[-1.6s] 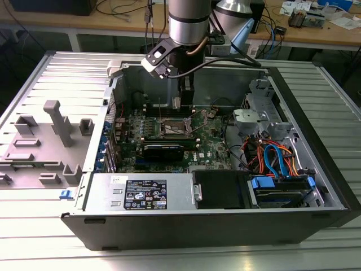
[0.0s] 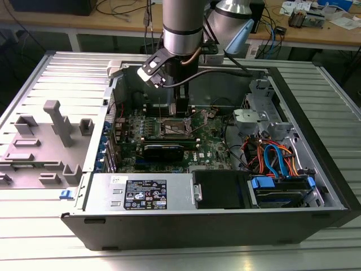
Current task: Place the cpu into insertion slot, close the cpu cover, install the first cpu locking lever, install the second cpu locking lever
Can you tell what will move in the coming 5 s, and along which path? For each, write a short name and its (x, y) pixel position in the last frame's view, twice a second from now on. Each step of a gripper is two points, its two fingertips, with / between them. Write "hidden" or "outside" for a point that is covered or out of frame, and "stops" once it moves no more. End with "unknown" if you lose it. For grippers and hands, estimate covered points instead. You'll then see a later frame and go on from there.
silver CPU chip: (178, 110) (177, 112) (176, 114) (175, 116) (175, 118) (175, 118) (175, 118) (175, 118) (175, 119) stops
gripper: (180, 117)/(179, 105) (179, 118)/(178, 107) (178, 122)/(177, 110) (178, 124)/(177, 113) (178, 125)/(177, 114) (178, 127)/(177, 115) (178, 127)/(177, 115) (178, 127)/(177, 115) (178, 128)/(177, 116) stops

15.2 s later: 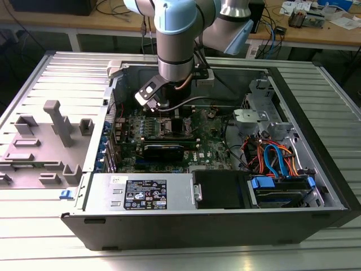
gripper: (176, 135)/(175, 120) (176, 132)/(175, 118) (176, 130)/(175, 115) (176, 129)/(175, 115) (176, 127)/(175, 118) (176, 124)/(176, 121) (176, 123)/(176, 122) stops

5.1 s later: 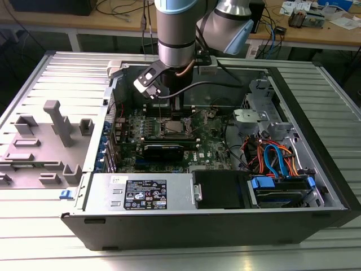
gripper: (176, 120)/(176, 120) (176, 119)/(176, 119) (176, 117)/(176, 117) (176, 115)/(176, 115) (177, 113)/(177, 113) (177, 111)/(177, 111) stops

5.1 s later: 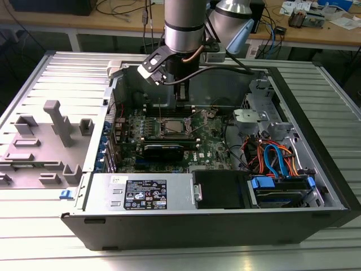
gripper: (179, 111)/(179, 111) (179, 111)/(179, 111) (180, 111)/(180, 111) (182, 111)/(182, 111) (184, 111)/(184, 111) (186, 111)/(186, 111) (188, 111)/(188, 111) (189, 111)/(189, 111) (191, 111)/(190, 111) (192, 111)/(192, 111) (195, 111)/(195, 111)

